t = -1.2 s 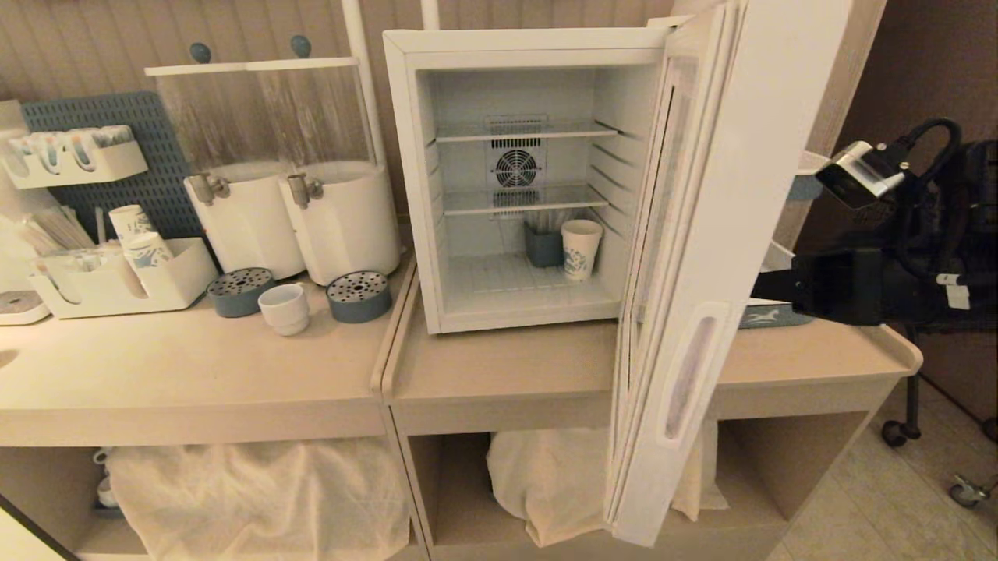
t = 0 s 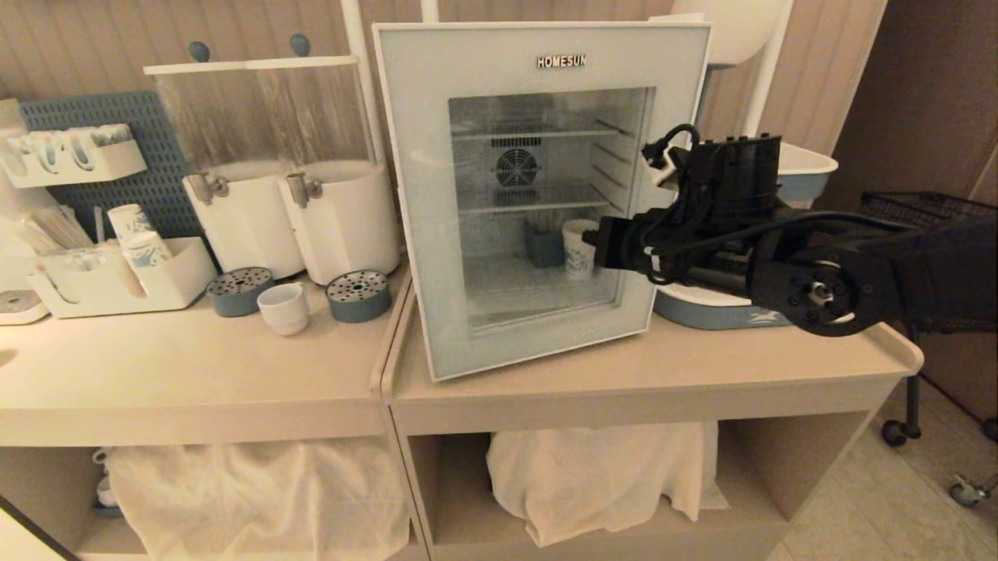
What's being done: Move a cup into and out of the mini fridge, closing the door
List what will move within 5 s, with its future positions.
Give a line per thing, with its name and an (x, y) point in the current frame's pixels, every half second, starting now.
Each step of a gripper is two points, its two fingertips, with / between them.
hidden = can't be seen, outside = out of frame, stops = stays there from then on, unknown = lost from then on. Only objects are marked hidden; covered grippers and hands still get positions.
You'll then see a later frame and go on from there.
robot's right gripper: (579, 237)/(581, 237) (596, 220)/(597, 220) (611, 216)/(612, 216) (583, 228)/(584, 228) (547, 248)/(548, 248) (561, 266)/(562, 265) (592, 278)/(594, 278) (797, 254)/(799, 253) outside outside outside

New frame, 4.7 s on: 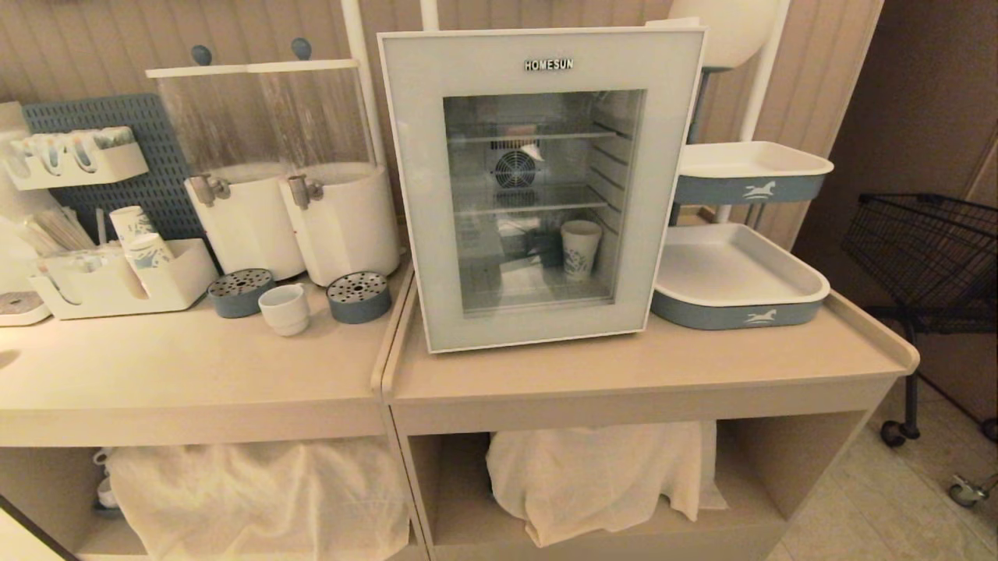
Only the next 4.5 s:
white glass-paneled mini fridge door: (540, 185) (540, 185) (539, 185) (538, 184) (599, 171) (668, 161) (732, 160) (795, 160) (864, 159) (881, 158)

